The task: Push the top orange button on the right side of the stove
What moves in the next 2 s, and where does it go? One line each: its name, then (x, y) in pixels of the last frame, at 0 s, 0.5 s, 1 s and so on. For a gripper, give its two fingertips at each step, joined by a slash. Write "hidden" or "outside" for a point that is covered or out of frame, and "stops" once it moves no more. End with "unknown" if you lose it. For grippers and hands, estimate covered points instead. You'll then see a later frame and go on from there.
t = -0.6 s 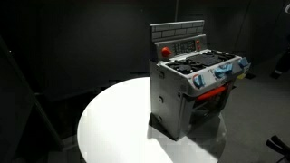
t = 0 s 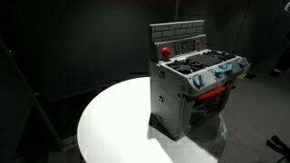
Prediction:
black robot gripper: (271, 75)/(275, 77) (261, 59)/(264, 60) (245, 41)/(248, 43) (230, 38)/(233, 40) (217, 38)/(220, 40)

